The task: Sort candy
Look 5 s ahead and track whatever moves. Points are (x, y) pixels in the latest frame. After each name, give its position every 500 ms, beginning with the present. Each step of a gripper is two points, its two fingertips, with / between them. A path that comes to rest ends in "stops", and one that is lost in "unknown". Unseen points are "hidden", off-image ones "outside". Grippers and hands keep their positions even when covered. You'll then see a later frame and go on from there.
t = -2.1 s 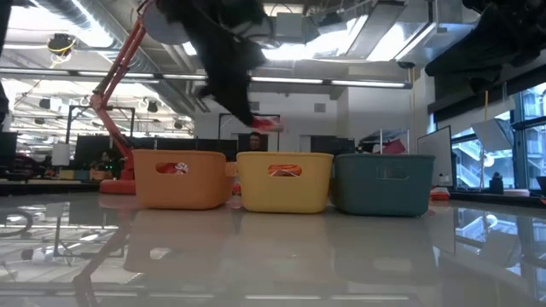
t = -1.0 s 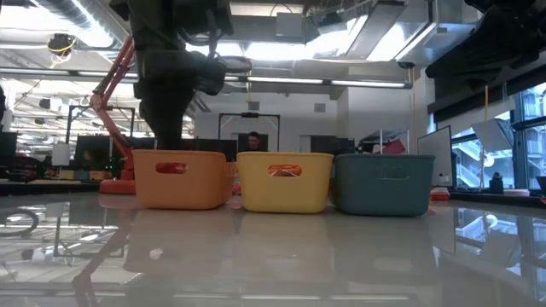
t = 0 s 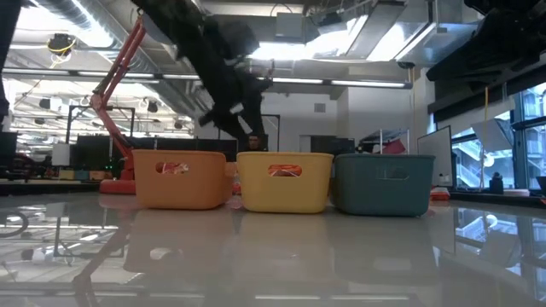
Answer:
red and white candy packet: (240, 188) (240, 188) (240, 189) (242, 187) (244, 180) (238, 165) (210, 149) (195, 147) (186, 155) stops
robot's left gripper: (249, 142)/(262, 136) (239, 176)/(252, 173) (225, 176)/(238, 175) (229, 191)/(241, 189) (245, 183)/(245, 183) (247, 151)/(247, 151) (189, 138)/(189, 138) (189, 142)/(189, 142) (181, 155)/(183, 153) (187, 117)/(189, 112) (284, 125)/(288, 125)

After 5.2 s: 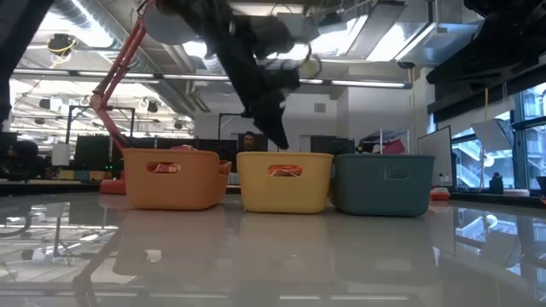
robot's left gripper: (282, 144)/(285, 146) (268, 174)/(271, 174) (267, 195)/(268, 198) (274, 193)/(276, 196) (279, 186)/(279, 186) (273, 139)/(273, 139) (277, 157)/(278, 157) (279, 169)/(282, 171) (275, 195)/(276, 199) (265, 190)/(265, 190) (276, 153)/(276, 153)

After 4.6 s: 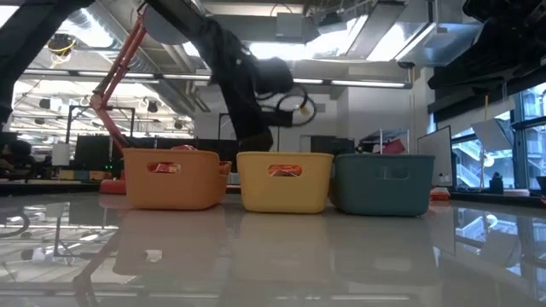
red Skittles bag: hidden hidden (231, 143) (198, 130) (176, 143) (170, 151) stops
robot's left gripper: (267, 180)/(267, 180) (273, 151)/(273, 151) (243, 128)/(243, 128) (187, 92)/(187, 92) (156, 127)/(156, 127) (159, 133)/(153, 127) (211, 89)/(209, 86) (250, 46)/(243, 35) (238, 81)/(231, 74) (222, 78)/(213, 71) (220, 84)/(211, 77)
robot's right gripper: (430, 85)/(429, 86) (430, 86)/(429, 86) (430, 88)/(430, 89) (429, 88)/(428, 89) (430, 88)/(429, 89) (431, 88)/(431, 89) (426, 58)/(426, 59) (437, 85)/(437, 86) (439, 137)/(440, 137) (423, 171)/(435, 170) (414, 191)/(422, 185)

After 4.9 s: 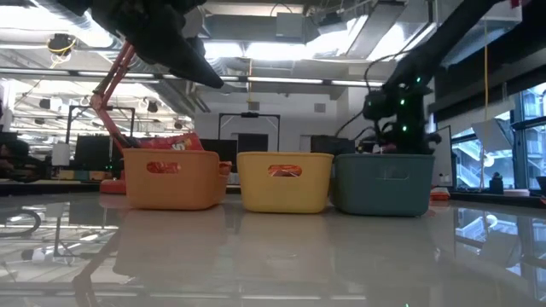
red Skittles bag: hidden hidden hidden (339, 98) (262, 52) (210, 88) (196, 155) (203, 153) (212, 154) stops
robot's left gripper: (220, 84)/(211, 77) (220, 84)/(211, 77) (223, 82)/(215, 74) (196, 85)/(188, 77) (99, 100)/(83, 88) (79, 100)/(64, 85) (64, 99)/(46, 82) (64, 99)/(46, 82) (64, 99)/(45, 82) (67, 99)/(46, 83) (70, 98)/(48, 83)
robot's right gripper: (410, 183)/(419, 178) (423, 197)/(426, 194) (409, 177)/(410, 177) (353, 109)/(353, 109) (262, 49)/(262, 49) (214, 79)/(214, 79) (188, 158)/(188, 158) (179, 145)/(191, 150) (262, 82)/(267, 96) (501, 130)/(502, 129) outside

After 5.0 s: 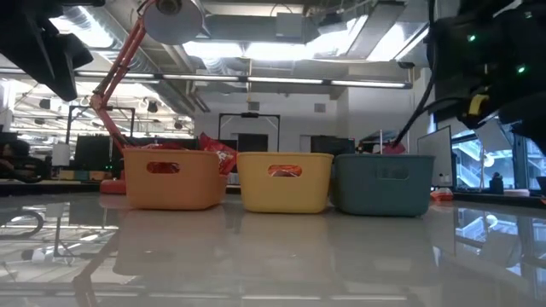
teal plastic bin: (382, 184) (377, 181) (371, 179) (368, 180) stops
robot's left gripper: (70, 98)/(48, 83) (71, 99)/(47, 85) (66, 112)/(43, 100) (66, 112)/(43, 100) (66, 112)/(43, 100) (66, 112)/(44, 99) (70, 111)/(49, 99) (70, 111)/(49, 99) (70, 111)/(49, 99) (70, 111)/(49, 99) (66, 111)/(43, 98)
robot's right gripper: outside outside outside outside (505, 148)/(505, 142) (442, 156)/(461, 152) (423, 165)/(443, 163) (429, 188)/(448, 181) (429, 188)/(441, 185) (428, 189)/(446, 184) (427, 199)/(441, 194)

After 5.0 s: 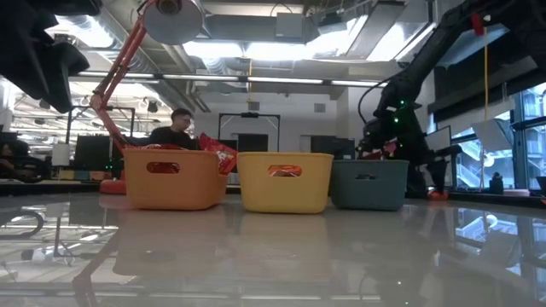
orange candy packet: (438, 195) (417, 157) (396, 116) (362, 118) (327, 135) (293, 142) (293, 151) stops
robot's left gripper: (66, 111)/(43, 98) (65, 110)/(42, 98) (66, 110)/(43, 98) (66, 110)/(43, 98) (68, 107)/(45, 93) (68, 106)/(46, 93) (68, 107)/(45, 93) (69, 104)/(49, 88) stops
robot's right gripper: (427, 199)/(441, 194) (430, 177)/(431, 176) (399, 115)/(399, 115) (357, 87)/(357, 87) (334, 133)/(335, 133) (296, 144)/(301, 152) (338, 93)/(346, 114) (539, 126)/(540, 128) outside outside outside

